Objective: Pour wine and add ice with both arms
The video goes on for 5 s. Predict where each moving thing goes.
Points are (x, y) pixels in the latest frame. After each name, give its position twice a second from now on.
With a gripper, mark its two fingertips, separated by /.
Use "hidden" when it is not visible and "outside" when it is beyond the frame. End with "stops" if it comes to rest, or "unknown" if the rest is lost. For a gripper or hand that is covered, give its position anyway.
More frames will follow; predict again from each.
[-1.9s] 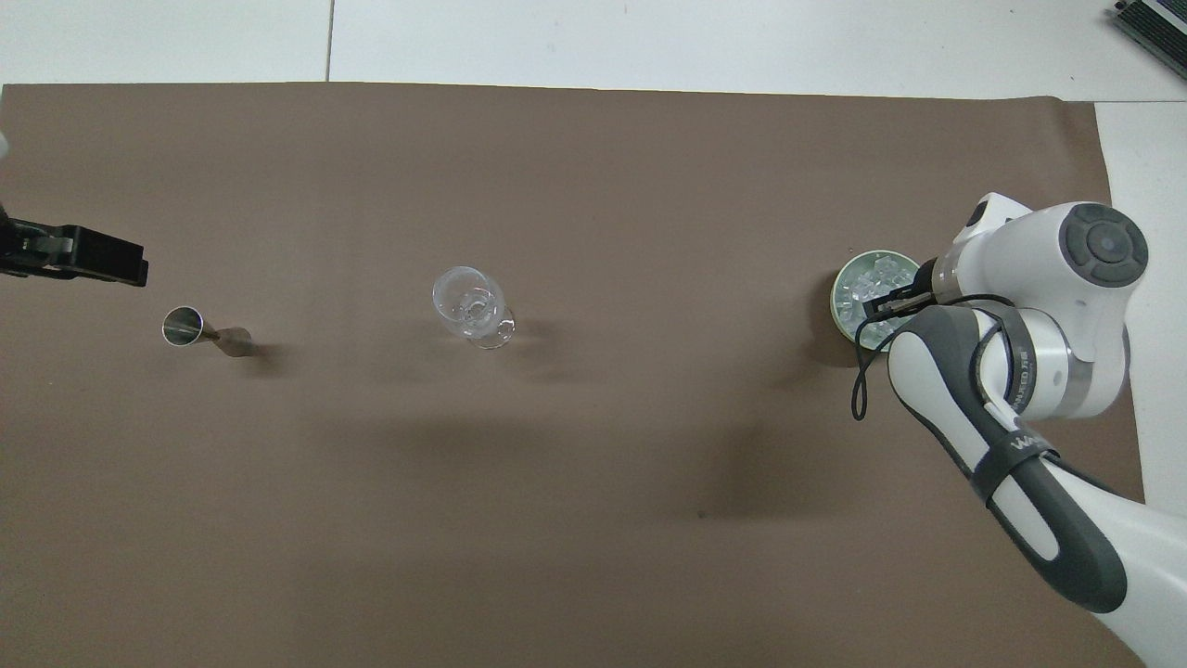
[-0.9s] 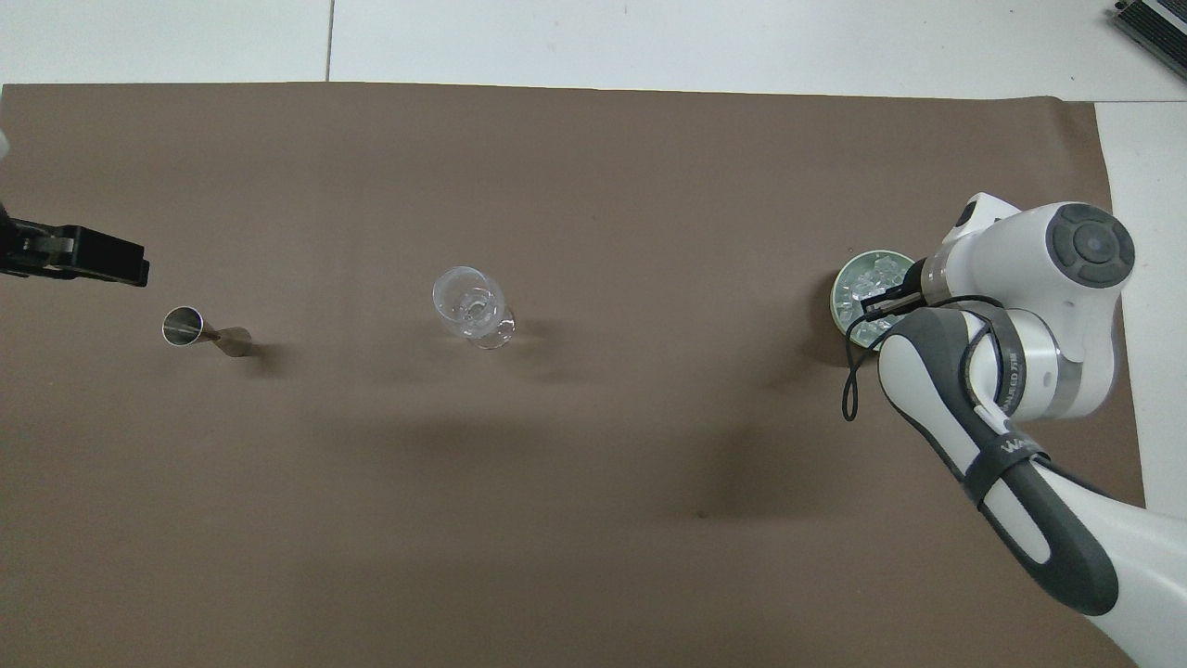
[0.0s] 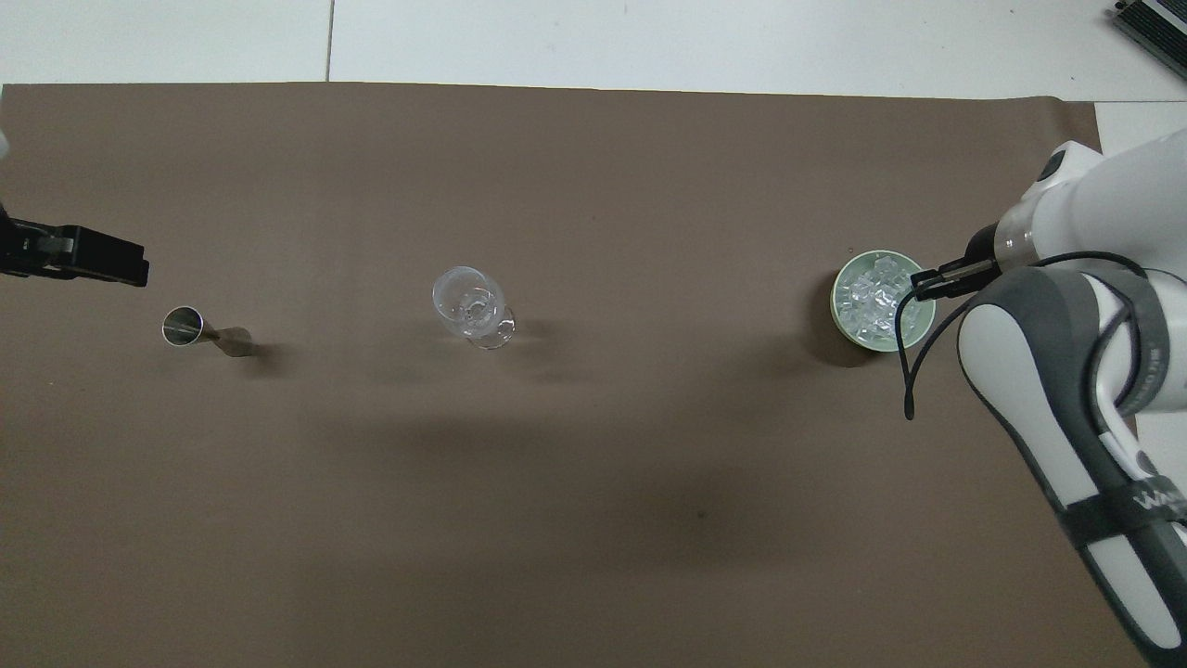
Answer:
robot's right gripper: (937, 287)/(917, 292) (897, 281)/(873, 283) (759, 298)/(734, 292) (571, 300)/(548, 290) (489, 302)/(466, 292) (472, 308)/(450, 300) (464, 299)/(443, 291) (472, 303)/(438, 289) (466, 303)/(399, 275) (594, 220)/(510, 186) (818, 173)/(730, 150)

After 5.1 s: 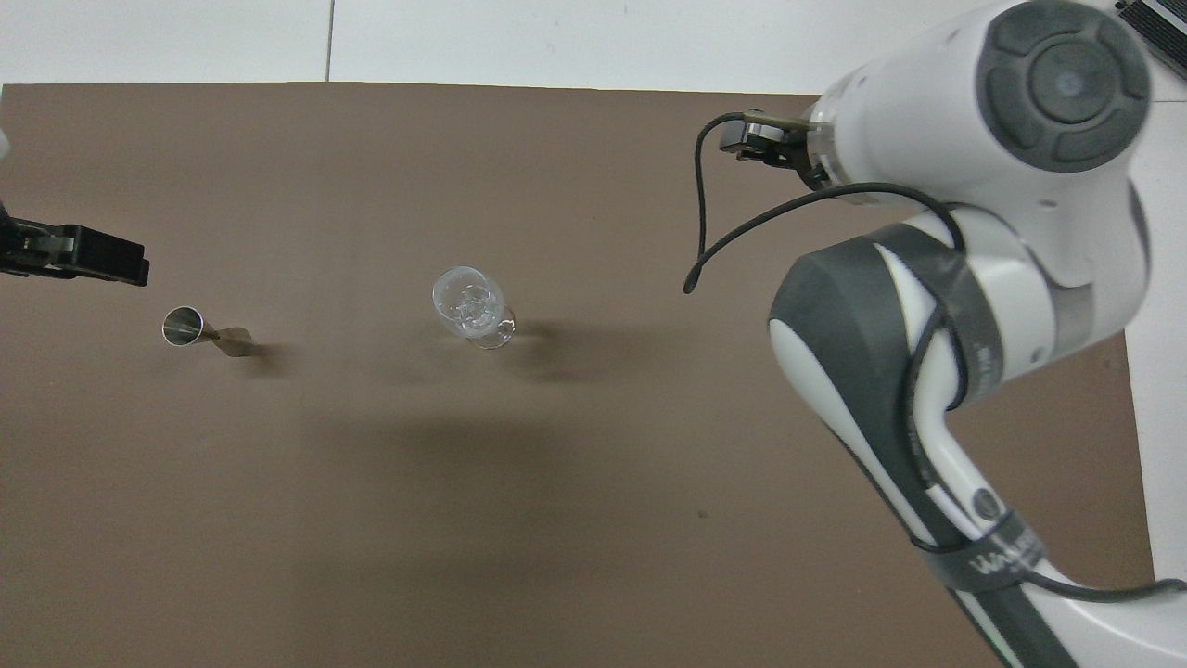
robot's left gripper: (141, 274)/(31, 266) (141, 274)/(31, 266) (141, 274)/(31, 266) (141, 274)/(31, 266) (140, 271)/(30, 269) (141, 270)/(31, 269) (141, 270)/(31, 269) (141, 266)/(31, 265) (143, 262)/(33, 260) (122, 256)/(10, 257) (96, 255)/outside
robot's right gripper: (843, 175)/(754, 151) (1019, 250)/(918, 226) (1145, 313)/(1034, 294) (1180, 335)/(1075, 309) stops

